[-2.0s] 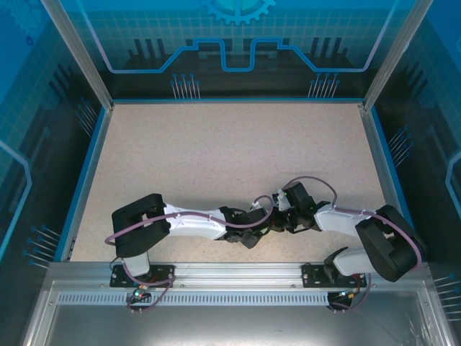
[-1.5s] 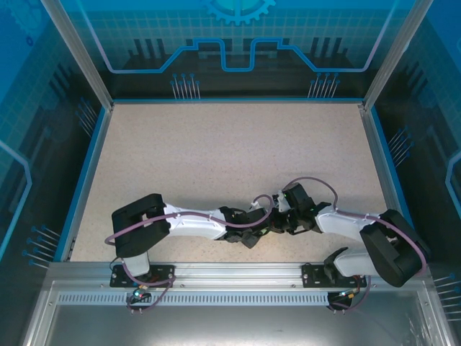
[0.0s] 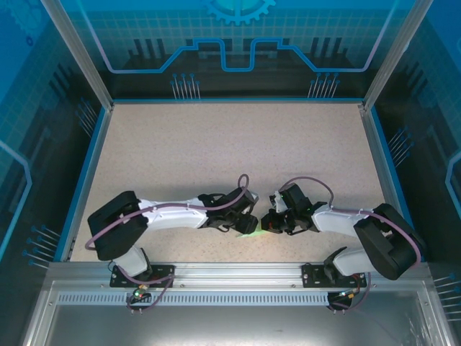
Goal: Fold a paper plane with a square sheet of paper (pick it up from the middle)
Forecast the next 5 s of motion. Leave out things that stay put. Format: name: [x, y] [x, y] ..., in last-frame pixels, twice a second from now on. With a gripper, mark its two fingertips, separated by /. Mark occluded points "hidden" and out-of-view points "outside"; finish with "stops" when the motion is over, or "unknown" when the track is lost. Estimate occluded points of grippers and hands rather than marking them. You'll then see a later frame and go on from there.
robot's right gripper: [261, 227]/[261, 227] [261, 227]/[261, 227] [261, 227]/[261, 227] [262, 227]/[262, 227] [262, 227]/[262, 227] [267, 223]/[272, 224] [272, 216]/[273, 216] [262, 217]/[262, 217] [266, 221]/[266, 221] [270, 224]/[270, 224] [266, 210]/[266, 210]

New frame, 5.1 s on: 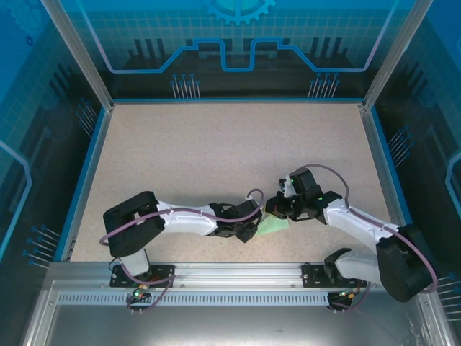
robot's left gripper: [244, 226]/[251, 232] [245, 226]/[251, 231] [245, 226]/[251, 231] [245, 227]/[251, 233] [244, 228]/[250, 234] [240, 232]/[245, 238] [235, 232]/[240, 238] [258, 228]/[258, 228] [254, 234]/[254, 234] stops
robot's right gripper: [264, 210]/[264, 210] [261, 215]/[261, 215] [265, 220]/[266, 220] [266, 220]/[266, 220] [267, 220]/[267, 220] [267, 220]/[267, 220] [267, 220]/[267, 220] [267, 220]/[267, 220] [267, 220]/[267, 220] [267, 218]/[269, 219] [258, 225]/[259, 225]

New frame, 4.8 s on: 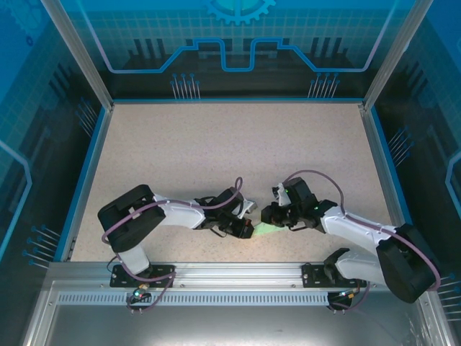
robot's right gripper: [260, 218]/[262, 219] [260, 229]/[261, 229] [269, 225]/[270, 225] [260, 216]/[261, 216] [258, 220]/[258, 220] [268, 218]/[268, 218] [283, 211]/[283, 211] [276, 207]/[277, 207] [257, 225]/[257, 225] [266, 216]/[266, 216] [273, 211]/[273, 211]

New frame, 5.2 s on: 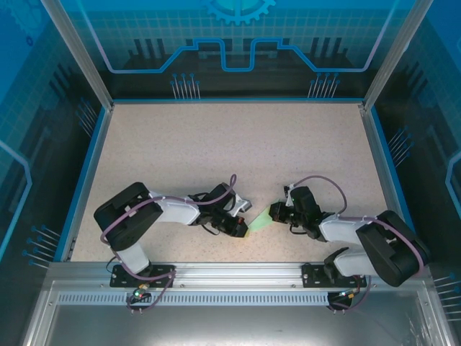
robot's left gripper: [246, 235]/[246, 235] [237, 238]/[237, 238] [233, 234]/[236, 235] [238, 222]/[246, 226] [238, 220]/[247, 225] [235, 221]/[245, 225] [232, 223]/[242, 228] [230, 223]/[240, 227] [249, 223]/[257, 229] [248, 224]/[253, 227] [250, 222]/[257, 227]
robot's right gripper: [271, 210]/[271, 210] [269, 208]/[269, 208] [269, 206]/[274, 207] [273, 213]/[282, 217] [261, 228]/[271, 233] [259, 226]/[269, 231] [254, 213]/[263, 218] [261, 214]/[270, 219] [270, 208]/[279, 213] [272, 213]/[281, 218] [272, 213]/[281, 218]

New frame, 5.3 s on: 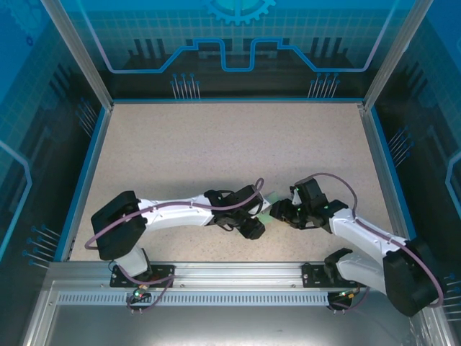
green paper plane: [263, 213] [263, 213] [263, 213] [263, 213] [263, 213] [263, 213] [263, 213] [263, 213] [262, 212] [248, 196] [237, 193]
robot's left gripper: [252, 225]/[260, 232] [254, 222]/[261, 230] [251, 220]/[259, 228] [250, 218]/[257, 226] [251, 217]/[258, 226] [255, 218]/[262, 226] [250, 221]/[258, 229] [250, 221]/[252, 224] [251, 222]/[251, 222] [242, 203]/[242, 203] [231, 205]/[231, 205]
robot's right gripper: [271, 213]/[280, 218] [268, 211]/[277, 216] [267, 209]/[275, 214] [266, 209]/[274, 213] [268, 206]/[273, 210] [273, 200]/[277, 204] [272, 199]/[275, 202] [271, 197]/[274, 200] [272, 190]/[278, 196] [281, 179]/[288, 185] [280, 180]/[287, 186]

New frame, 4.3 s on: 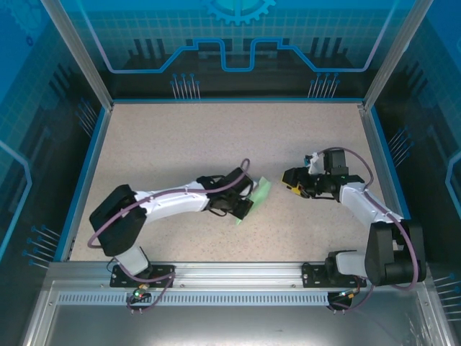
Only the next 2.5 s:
green paper plane: [254, 198] [239, 193] stops
robot's left gripper: [246, 210]/[246, 210] [233, 203]/[233, 203] [230, 205]/[233, 206] [231, 203]/[239, 205] [213, 178]/[234, 186] [159, 169]/[184, 169]
robot's right gripper: [281, 180]/[288, 186] [280, 179]/[287, 186] [280, 180]/[287, 186] [280, 180]/[287, 186] [277, 176]/[289, 181] [291, 164]/[315, 162]

